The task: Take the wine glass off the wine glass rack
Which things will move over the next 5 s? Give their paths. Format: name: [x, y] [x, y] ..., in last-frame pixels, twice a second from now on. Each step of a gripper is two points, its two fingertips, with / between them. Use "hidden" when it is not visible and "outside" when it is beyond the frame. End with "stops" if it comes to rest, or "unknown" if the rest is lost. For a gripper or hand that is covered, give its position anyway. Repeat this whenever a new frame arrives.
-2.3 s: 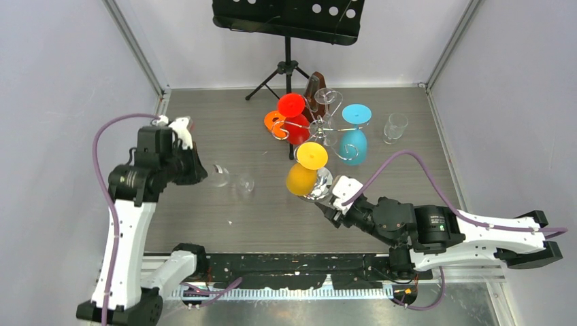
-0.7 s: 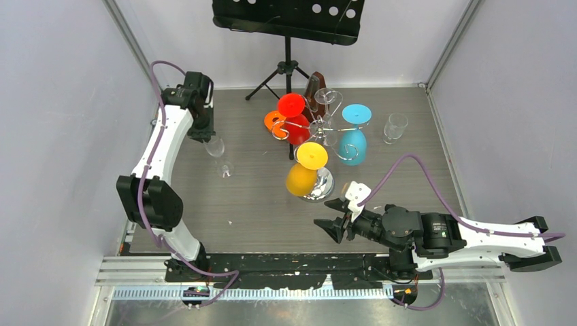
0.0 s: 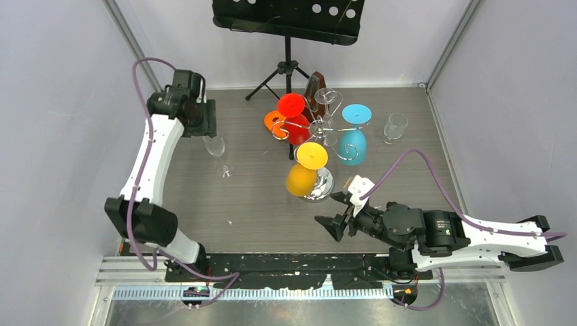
blue wine glass: [354, 138] [354, 138] [354, 138] [354, 138] [354, 138] [354, 138] [355, 138] [356, 137] [357, 137] [363, 133] [370, 126]
robot's left gripper: [192, 135]/[212, 134] [191, 142]/[219, 143] [220, 164]/[244, 171] [228, 184]/[249, 194] [237, 194]/[255, 204] [239, 197]/[256, 208] stops
robot's right gripper: [315, 217]/[329, 196] [339, 191]/[359, 170] [349, 174]/[372, 159] [347, 139]/[372, 132] [365, 113]/[389, 114] [367, 107]/[382, 113] [357, 110]/[367, 117] [361, 111]/[366, 114] [364, 113]/[366, 115] [367, 111]/[368, 112] [370, 110]/[370, 110]

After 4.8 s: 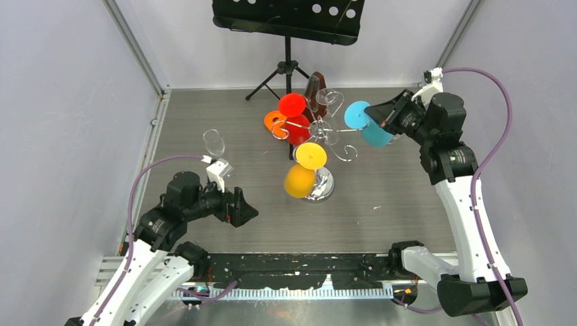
blue wine glass: [371, 126] [370, 127] [365, 131] [364, 126] [364, 117] [383, 114] [398, 128] [396, 129] [375, 126] [335, 131] [295, 149]
robot's left gripper: [240, 200]/[258, 211] [240, 201]/[258, 211] [240, 201]/[258, 211] [239, 201]/[258, 211] [240, 201]/[258, 211] [239, 201]/[259, 212] [239, 201]/[259, 212] [234, 196]/[254, 209] [231, 190]/[249, 203] [229, 190]/[246, 201] [221, 190]/[236, 204]
robot's right gripper: [368, 110]/[368, 110] [372, 110]/[372, 111] [366, 116]/[366, 116] [354, 115]/[354, 115] [359, 101]/[359, 101] [385, 95]/[385, 95] [399, 119]/[399, 119] [391, 134]/[391, 134] [371, 135]/[371, 134] [332, 158]/[332, 158] [296, 193]/[296, 192]

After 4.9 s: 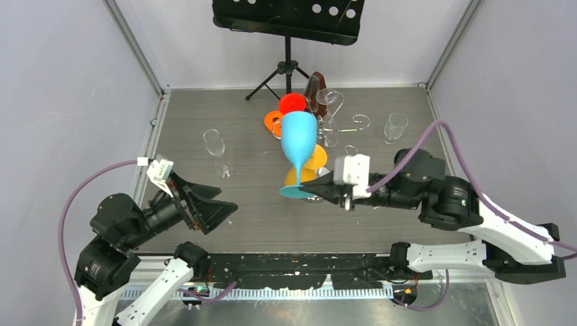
blue wine glass: [298, 147] [268, 165] [239, 183] [224, 188] [226, 181] [230, 184] [243, 195] [248, 212] [246, 219] [245, 225] [244, 231]
robot's left gripper: [222, 190]/[237, 203] [222, 193]/[236, 207] [234, 200]/[244, 214] [242, 204]/[248, 213] [246, 208]/[246, 209] [246, 210]/[246, 211] [249, 221]/[250, 222] [247, 239]/[247, 240] [245, 248]/[245, 250] stops
robot's right gripper: [301, 185]/[301, 184] [273, 222]/[273, 221] [251, 228]/[251, 227] [235, 234]/[235, 234] [234, 227]/[234, 227] [253, 232]/[253, 208] [275, 224]/[278, 197] [278, 224]/[277, 195] [268, 236]/[264, 210] [262, 236]/[260, 227] [255, 236]/[254, 231]

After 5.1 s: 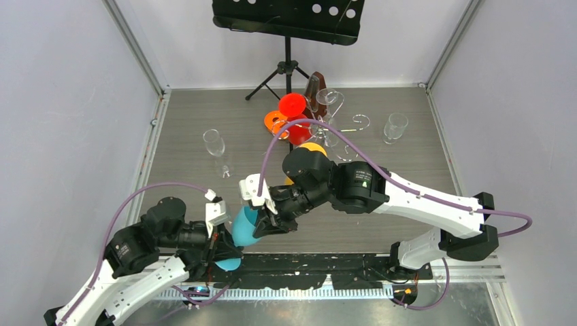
blue wine glass: [243, 231] [241, 231] [265, 234] [310, 211] [362, 180] [391, 162] [411, 153] [416, 155] stops
robot's left gripper: [243, 251]/[243, 252] [243, 239]/[247, 258] [243, 228]/[250, 254] [249, 218]/[258, 243] [251, 217]/[260, 241] [243, 209]/[258, 230] [238, 208]/[255, 227] [237, 208]/[254, 226] [236, 208]/[254, 226] [241, 206]/[259, 222] [259, 191]/[273, 203]
robot's right gripper: [255, 236]/[254, 234] [253, 238]/[253, 238] [279, 241]/[279, 241] [321, 219]/[321, 219] [362, 183]/[362, 183] [386, 154]/[386, 154] [405, 143]/[405, 143] [407, 145]/[408, 145] [404, 133]/[420, 137] [389, 116]/[407, 119] [393, 128]/[409, 131]

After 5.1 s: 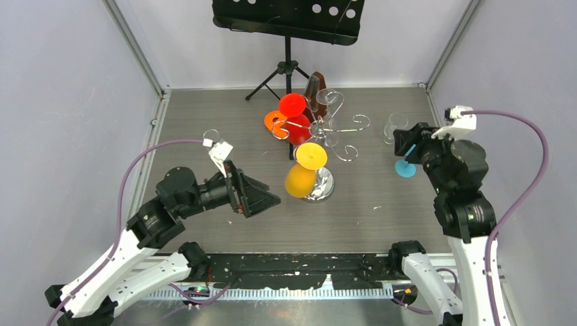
robot's left gripper: [269, 188]/[281, 197] [298, 187]/[306, 189] [306, 178]/[311, 176] [312, 174]/[316, 171] [310, 168]/[314, 166] [304, 164]/[308, 162] [306, 163]/[310, 160] [303, 160]/[308, 157] [298, 154]/[304, 151] [303, 152]/[309, 149] [308, 156]/[309, 155]
robot's right gripper: [396, 131]/[413, 133] [395, 143]/[411, 143] [395, 144]/[411, 144] [397, 145]/[414, 145] [396, 147]/[412, 147] [395, 148]/[412, 148] [396, 150]/[413, 149] stops

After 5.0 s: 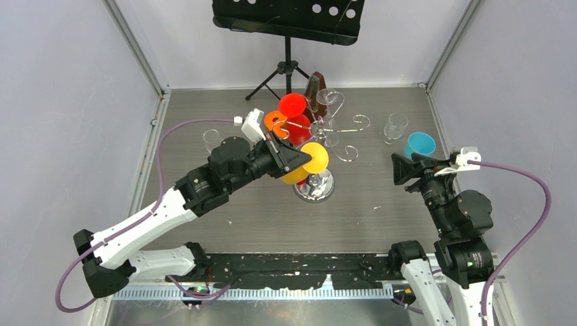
yellow wine glass: [300, 165] [297, 163] [290, 158] [296, 154] [300, 158] [302, 165] [300, 172] [286, 185] [274, 199] [276, 206] [281, 208]
robot's left gripper: [308, 156]/[309, 155] [300, 155]/[301, 155] [293, 150]/[294, 150] [303, 141]/[304, 141] [316, 148]/[316, 147] [314, 157]/[315, 157] [313, 171]/[314, 171] [293, 191]/[293, 191] [280, 207]/[280, 208] [279, 223]/[279, 223] [294, 236]/[294, 237]
robot's right gripper: [394, 153]/[412, 152] [394, 153]/[412, 152] [394, 153]/[412, 152] [394, 153]/[412, 152] [394, 153]/[412, 152] [394, 153]/[412, 152] [393, 152]/[412, 150] [377, 161]/[393, 157] [347, 190]/[358, 182] [326, 213]/[336, 202] [309, 217]/[321, 204]

